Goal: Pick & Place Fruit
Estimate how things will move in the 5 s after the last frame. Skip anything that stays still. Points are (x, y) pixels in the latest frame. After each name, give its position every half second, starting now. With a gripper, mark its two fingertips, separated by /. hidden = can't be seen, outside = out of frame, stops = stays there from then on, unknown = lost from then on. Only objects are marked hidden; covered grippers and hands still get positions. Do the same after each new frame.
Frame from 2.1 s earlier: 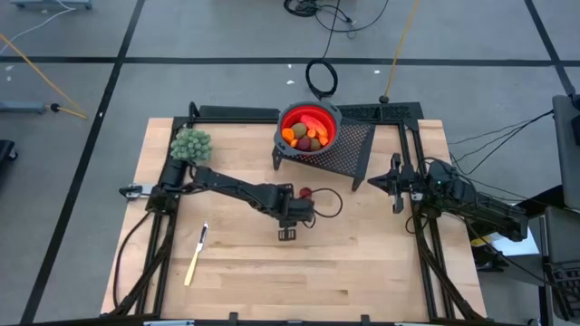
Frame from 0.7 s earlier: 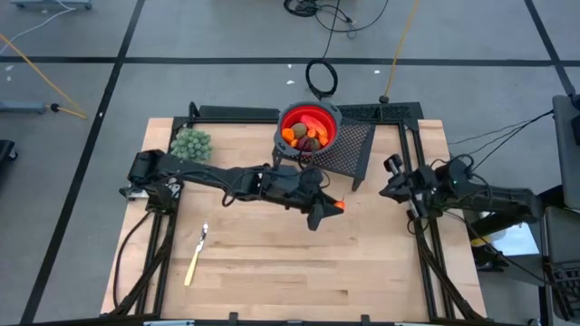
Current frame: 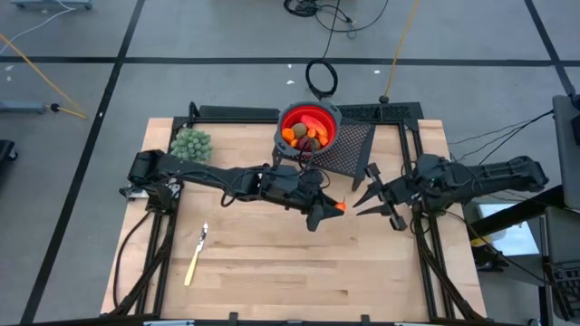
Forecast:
small orange pepper: (340, 207) (340, 207) (339, 207) (338, 205) (338, 201) (338, 200) (341, 199) hidden hidden (311, 241) (312, 241)
robot's left gripper: (342, 207)/(344, 212) (342, 207)/(344, 213) (342, 206)/(344, 212) (340, 204)/(343, 210) (339, 203)/(342, 209) (339, 204)/(342, 209) (339, 201)/(343, 209) (338, 203)/(344, 215) (330, 211)/(336, 223) (315, 214)/(323, 226) (313, 221)/(319, 238)
robot's right gripper: (357, 213)/(354, 207) (349, 219)/(344, 201) (333, 213)/(330, 195) (329, 209)/(328, 192) (329, 206)/(328, 194) (329, 205)/(328, 195) (329, 205)/(328, 195) (329, 205)/(328, 195) (331, 203)/(330, 194) (343, 208)/(342, 198) (347, 209)/(346, 199)

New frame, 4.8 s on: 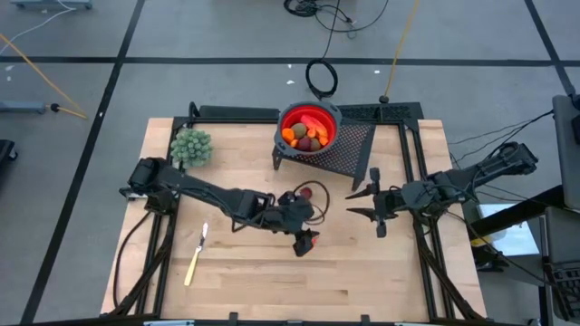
small orange pepper: (312, 241) hidden hidden hidden hidden hidden (314, 206) (324, 195) (327, 188) stops
robot's left gripper: (313, 216)/(319, 232) (312, 227)/(318, 243) (311, 236)/(317, 252) (310, 233)/(316, 248) (311, 236)/(314, 245) (311, 238)/(313, 244) (317, 213)/(320, 219) (329, 190)/(332, 198) (333, 184)/(336, 192) stops
robot's right gripper: (347, 209)/(346, 199) (347, 209)/(346, 199) (347, 209)/(346, 199) (348, 211)/(346, 201) (348, 211)/(346, 201) (348, 211)/(346, 201) (349, 215)/(347, 205) (349, 206)/(348, 195) (346, 193)/(345, 178) (337, 185)/(335, 170) (330, 182)/(328, 172)

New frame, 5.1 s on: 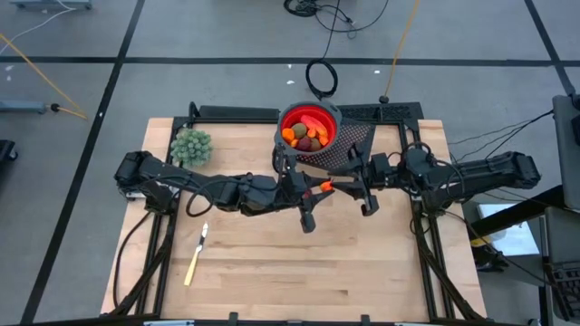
small orange pepper: (326, 186) (326, 186) (325, 186) (325, 184) (324, 172) (324, 149) (327, 129) (328, 114) (323, 117) (323, 120) (324, 123)
robot's left gripper: (332, 181)/(335, 189) (332, 181)/(335, 189) (332, 181)/(334, 189) (328, 172)/(334, 186) (322, 167)/(331, 187) (294, 150)/(307, 167) (276, 144)/(285, 153) (279, 148)/(280, 148) (280, 149)/(280, 149) (281, 152)/(282, 152) (288, 162)/(288, 162)
robot's right gripper: (330, 182)/(328, 173) (329, 180)/(329, 178) (330, 180)/(330, 180) (329, 180)/(329, 180) (327, 166)/(327, 166) (328, 144)/(328, 144) (336, 116)/(336, 116) (332, 109)/(332, 109) (325, 112)/(325, 112) (324, 117)/(324, 117) (324, 120)/(324, 120)

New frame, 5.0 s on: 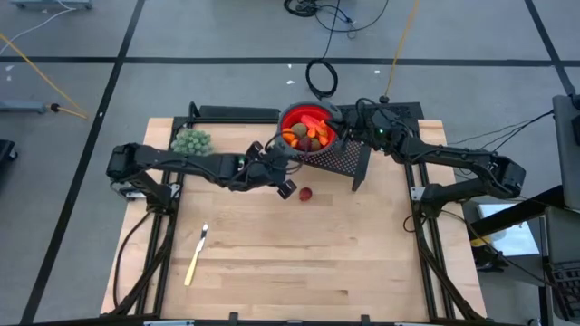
small orange pepper: (324, 123) (324, 132) (323, 133) (323, 133) (320, 137) (321, 143) stops
robot's left gripper: (288, 162)/(288, 162) (284, 163)/(284, 163) (277, 164)/(277, 164) (275, 169)/(276, 169) (276, 170)/(276, 171) (276, 169)/(276, 171) (273, 169)/(276, 176) (288, 175)/(291, 183) (307, 194)/(311, 201) (314, 200)/(321, 208) (315, 201)/(327, 212)
robot's right gripper: (324, 120)/(324, 120) (323, 125)/(323, 125) (323, 127)/(323, 127) (323, 127)/(323, 127) (322, 129)/(322, 127) (323, 127)/(325, 122) (342, 117)/(344, 111) (359, 122)/(361, 116) (365, 136)/(366, 131) (376, 147)/(377, 143) (389, 150)/(390, 146)

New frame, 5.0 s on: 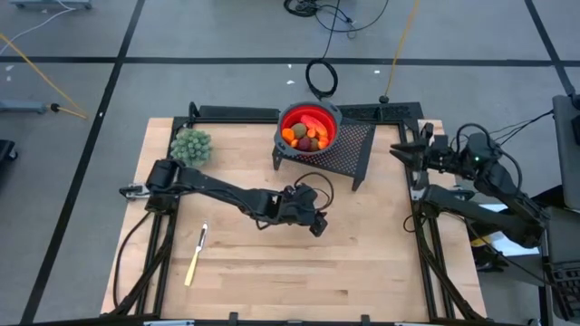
robot's left gripper: (315, 201)/(327, 212) (312, 196)/(327, 209) (307, 190)/(323, 203) (304, 189)/(321, 201) (304, 193)/(320, 206) (304, 196)/(317, 207) (308, 199)/(317, 206) (310, 200)/(324, 211) (309, 193)/(324, 204) stops

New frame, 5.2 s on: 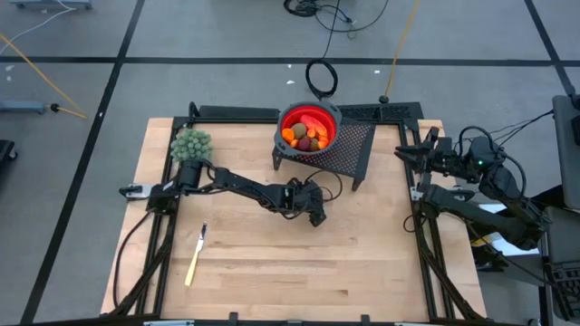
dark red pomegranate: hidden hidden hidden (324, 214) (328, 210) (335, 201) (343, 197) (327, 209) (325, 216) (341, 214) (345, 187)
robot's left gripper: (312, 192)/(322, 206) (315, 194)/(322, 204) (317, 196)/(323, 205) (322, 208)/(327, 217) (328, 208)/(334, 218) (337, 197)/(343, 208) (351, 194)/(352, 205) (339, 209)/(327, 219) (329, 220)/(313, 232) (350, 212)/(343, 227) (351, 184)/(353, 198)
robot's right gripper: (394, 152)/(395, 149) (394, 152)/(395, 149) (394, 152)/(395, 149) (394, 152)/(395, 149) (392, 156)/(393, 153) (394, 162)/(394, 159) (388, 165)/(388, 162) (375, 165)/(376, 162) stops

